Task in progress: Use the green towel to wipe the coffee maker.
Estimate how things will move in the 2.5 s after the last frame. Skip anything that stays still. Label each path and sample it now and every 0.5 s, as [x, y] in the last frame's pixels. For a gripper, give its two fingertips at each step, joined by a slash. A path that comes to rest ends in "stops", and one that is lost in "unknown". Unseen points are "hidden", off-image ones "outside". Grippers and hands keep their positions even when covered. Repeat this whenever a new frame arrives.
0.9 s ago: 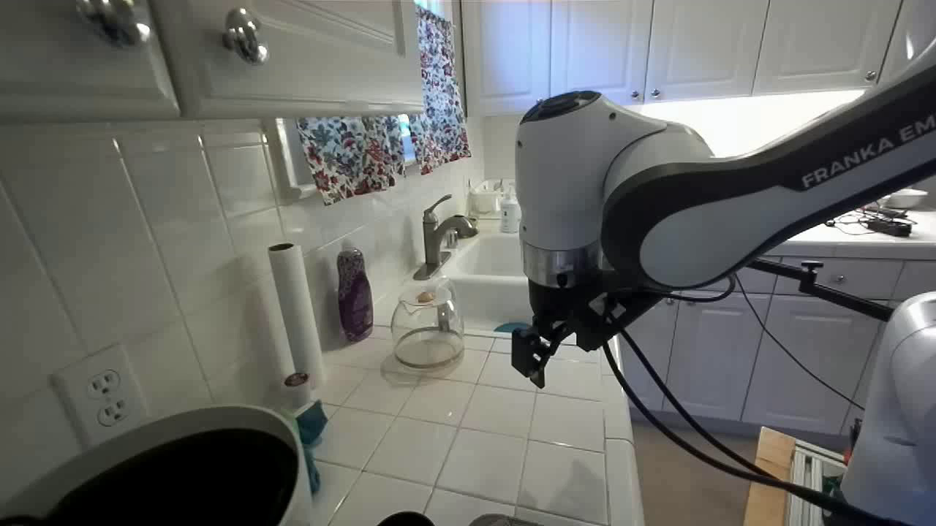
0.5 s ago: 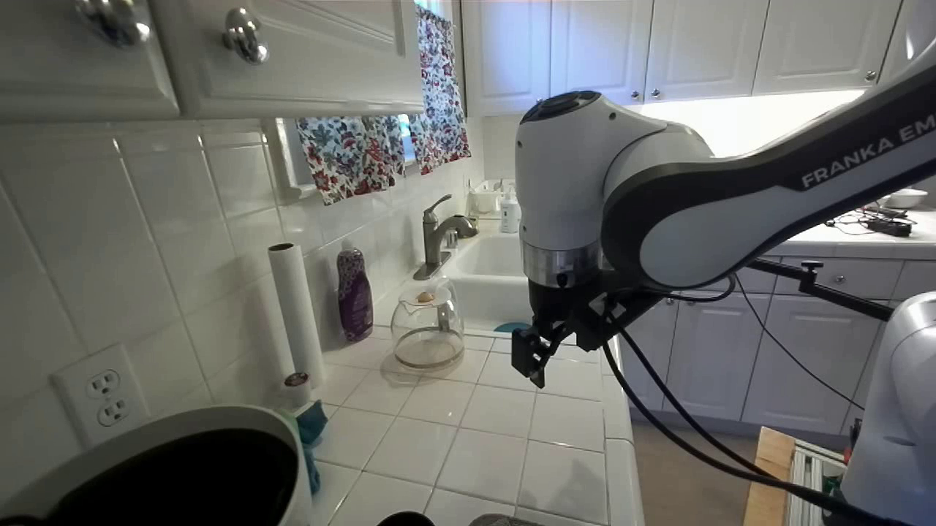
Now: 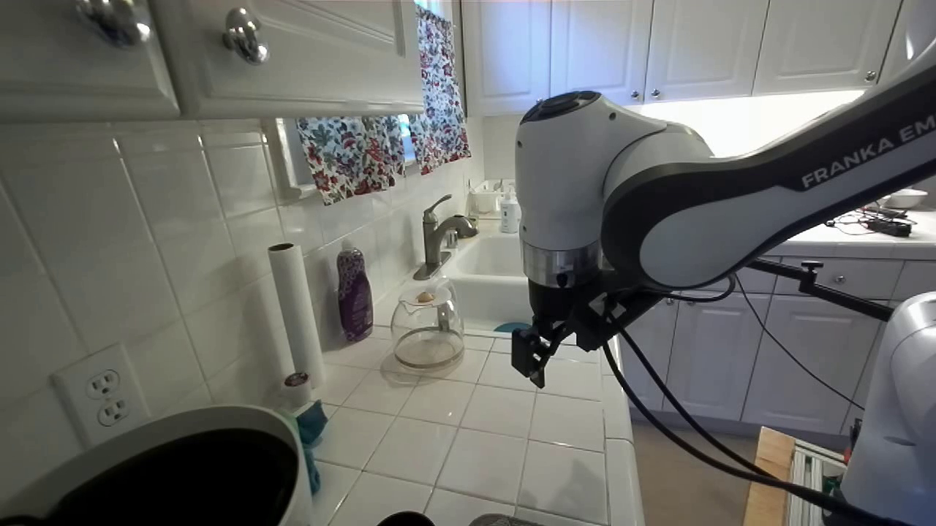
gripper: [581, 347]/[538, 379] [581, 347]/[538, 379] [581, 347]/[538, 379] [581, 347]/[538, 379] [568, 338]/[526, 369] [505, 332]/[469, 365]

